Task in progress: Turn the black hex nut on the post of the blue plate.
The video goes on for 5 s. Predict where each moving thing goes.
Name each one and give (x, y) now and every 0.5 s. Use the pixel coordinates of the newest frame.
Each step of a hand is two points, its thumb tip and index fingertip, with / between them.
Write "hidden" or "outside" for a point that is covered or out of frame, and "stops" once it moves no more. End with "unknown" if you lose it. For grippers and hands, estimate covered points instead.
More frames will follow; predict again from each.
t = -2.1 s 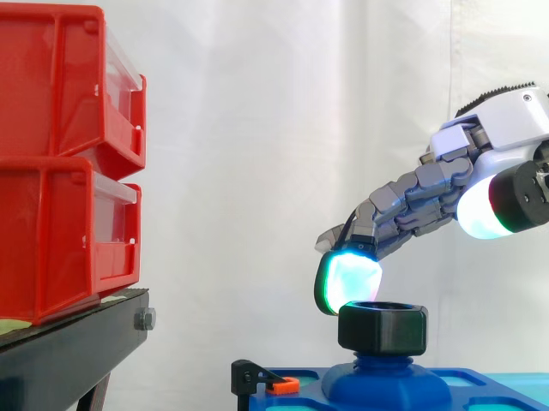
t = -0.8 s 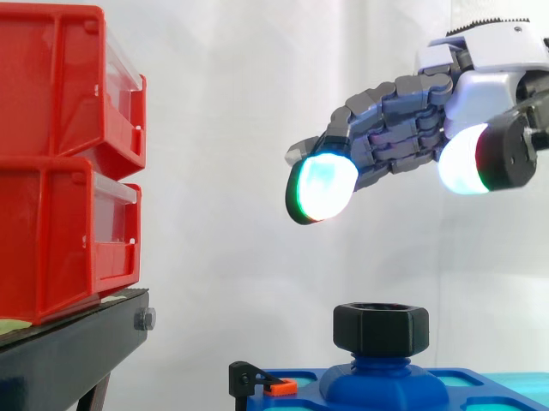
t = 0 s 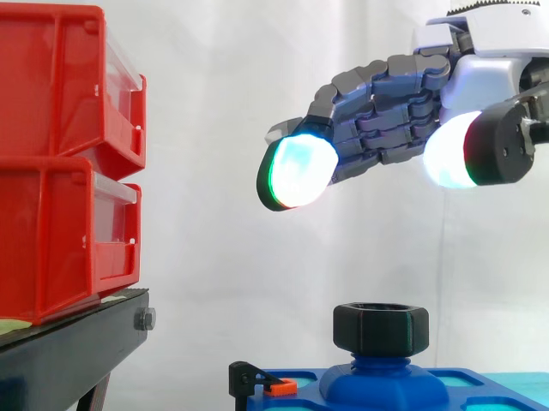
robot hand with glowing fingertips: (428, 160)/(298, 202) (424, 152)/(295, 209) (433, 161)/(304, 221) (426, 233)/(299, 294) (414, 241)/(300, 312) (418, 250)/(317, 325) (415, 255)/(323, 322) (419, 259)/(336, 329) (408, 254)/(316, 320) (398, 248)/(296, 312) (400, 265)/(288, 337)

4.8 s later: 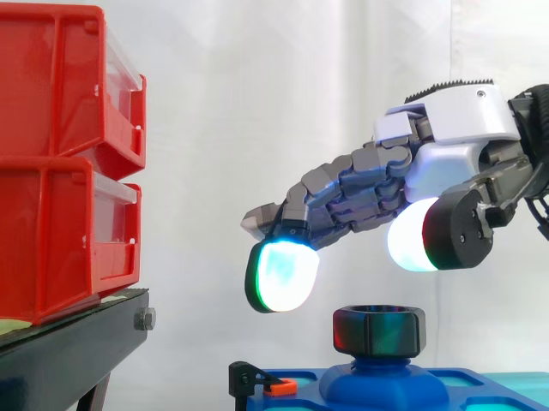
robot hand with glowing fingertips: (392, 244)/(284, 307) (403, 273)/(294, 348) (404, 276)/(305, 355) (402, 275)/(313, 351) (401, 274)/(316, 346) (402, 273)/(319, 342) (400, 268)/(324, 334) (401, 239)/(315, 302) (422, 261)/(304, 312) (433, 272)/(299, 325) (421, 236)/(309, 328)

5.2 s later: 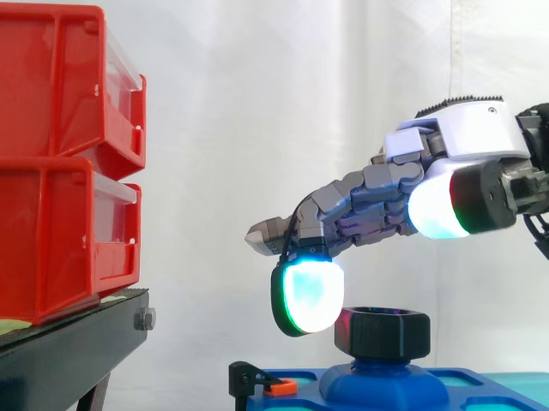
robot hand with glowing fingertips: (413, 214)/(315, 328) (405, 203)/(318, 323) (405, 208)/(321, 311) (403, 196)/(317, 302) (400, 182)/(313, 314) (396, 168)/(308, 325) (394, 160)/(307, 331) (392, 161)/(312, 331) (392, 165)/(317, 331) (394, 172)/(321, 330) (396, 178)/(325, 329)

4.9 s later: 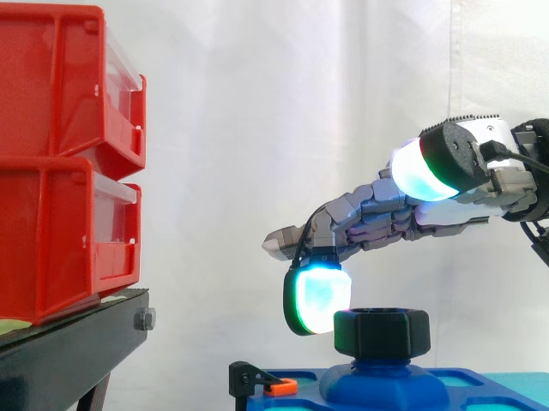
robot hand with glowing fingertips: (395, 176)/(324, 329) (398, 182)/(330, 332) (407, 199)/(348, 348) (431, 178)/(365, 327) (438, 156)/(369, 307) (420, 106)/(347, 256) (397, 81)/(306, 253) (397, 143)/(303, 324) (405, 183)/(312, 364) (405, 181)/(313, 358) (403, 178)/(313, 347)

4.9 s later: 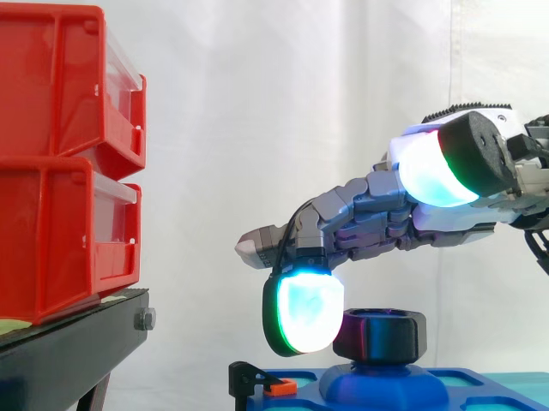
robot hand with glowing fingertips: (403, 176)/(311, 348) (401, 187)/(317, 342) (409, 199)/(325, 341) (414, 202)/(330, 335) (408, 172)/(330, 305) (406, 154)/(327, 293) (410, 154)/(320, 307) (415, 155)/(313, 321) (415, 154)/(309, 325) (413, 158)/(310, 325) (411, 163)/(312, 324)

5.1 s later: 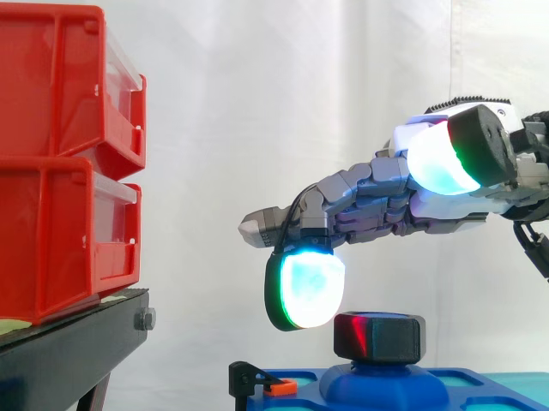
robot hand with glowing fingertips: (411, 164)/(312, 324) (412, 171)/(316, 324) (412, 178)/(319, 325) (410, 184)/(321, 323) (411, 190)/(327, 321) (413, 184)/(326, 313) (411, 169)/(317, 302) (406, 143)/(296, 294) (414, 176)/(305, 329) (409, 190)/(306, 338) (405, 189)/(303, 334)

